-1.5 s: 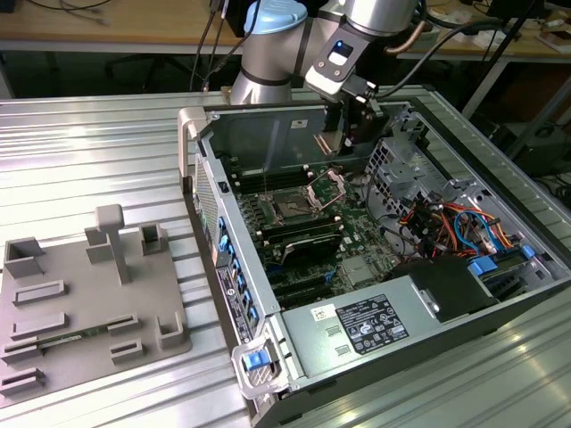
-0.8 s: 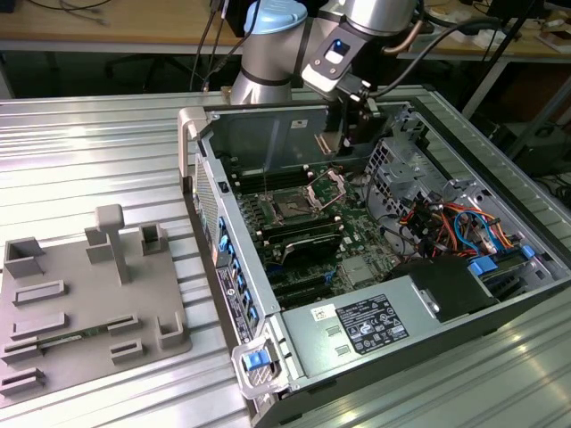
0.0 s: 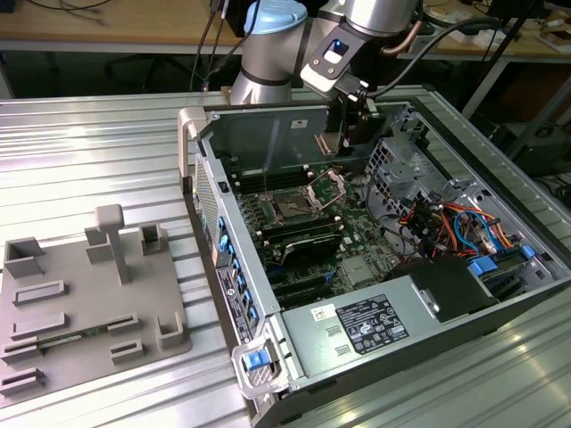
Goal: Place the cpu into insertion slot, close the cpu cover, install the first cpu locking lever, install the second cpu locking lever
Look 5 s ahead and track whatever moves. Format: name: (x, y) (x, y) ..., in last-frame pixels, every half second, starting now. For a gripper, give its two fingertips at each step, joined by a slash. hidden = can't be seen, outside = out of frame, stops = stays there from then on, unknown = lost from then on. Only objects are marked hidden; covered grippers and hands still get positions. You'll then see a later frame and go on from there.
square silver CPU: (331, 144) (331, 144) (331, 145) (331, 147) (330, 148) (330, 149) (329, 150) (328, 152) stops
gripper: (344, 152)/(333, 131) (344, 152)/(333, 131) (343, 153)/(332, 133) (342, 155)/(332, 134) (342, 156)/(331, 136) (341, 157)/(330, 137) (341, 158)/(330, 138) (340, 159)/(329, 139) (339, 161)/(329, 140) stops

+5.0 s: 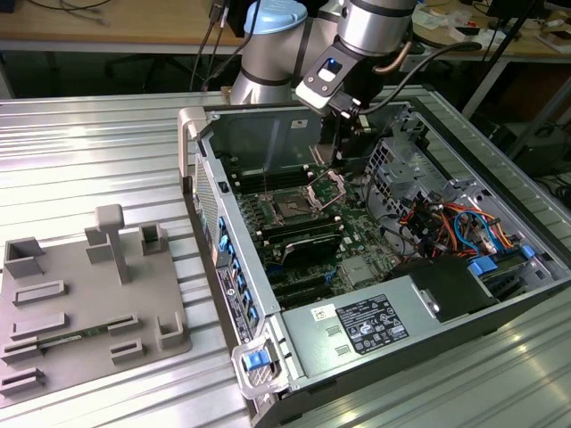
square silver CPU: (326, 155) (324, 157) (322, 158) (321, 160) (319, 161) (318, 161) (317, 161) (314, 162) (310, 165) (305, 167) (303, 169)
gripper: (337, 163)/(327, 143) (335, 166)/(325, 146) (334, 168)/(323, 148) (333, 169)/(320, 149) (333, 169)/(320, 149) (333, 169)/(319, 149) (332, 168)/(318, 148) (328, 168)/(315, 148) (322, 171)/(309, 152) (316, 175)/(304, 155) (316, 175)/(303, 156)

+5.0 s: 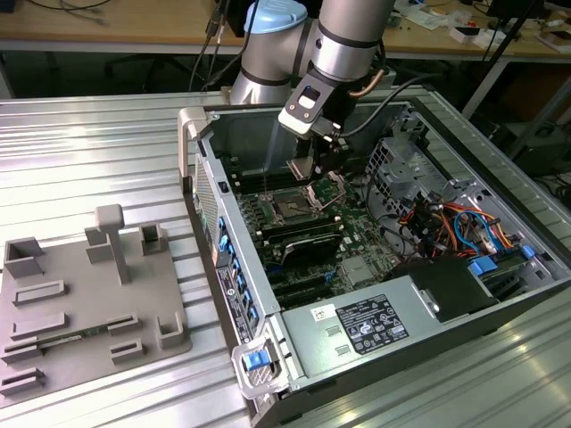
square silver CPU: (303, 169) (303, 169) (303, 169) (303, 169) (302, 172) (301, 176) (299, 180) (298, 184) (297, 187) stops
gripper: (316, 175)/(303, 156) (316, 175)/(303, 156) (316, 175)/(303, 156) (315, 175)/(303, 156) (315, 176)/(303, 157) (313, 181)/(301, 162) (311, 186)/(299, 167) (310, 190)/(299, 171) (309, 193)/(298, 175) stops

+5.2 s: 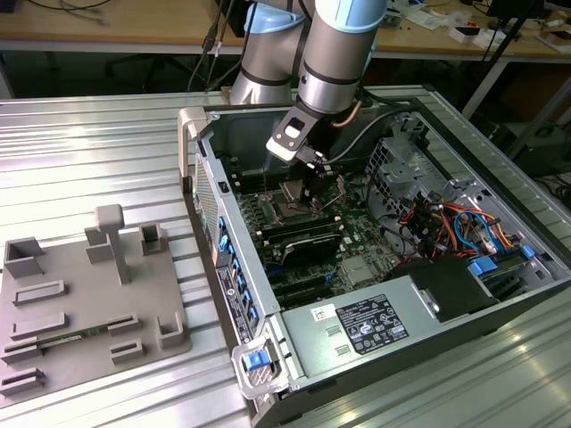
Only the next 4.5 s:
square silver CPU: (295, 191) (295, 191) (295, 191) (294, 194) (293, 198) (292, 199) stops
gripper: (307, 196)/(296, 178) (307, 197)/(296, 178) (307, 197)/(296, 178) (305, 200)/(294, 181) (303, 203)/(293, 185) (303, 204)/(293, 186) (303, 205)/(292, 187) stops

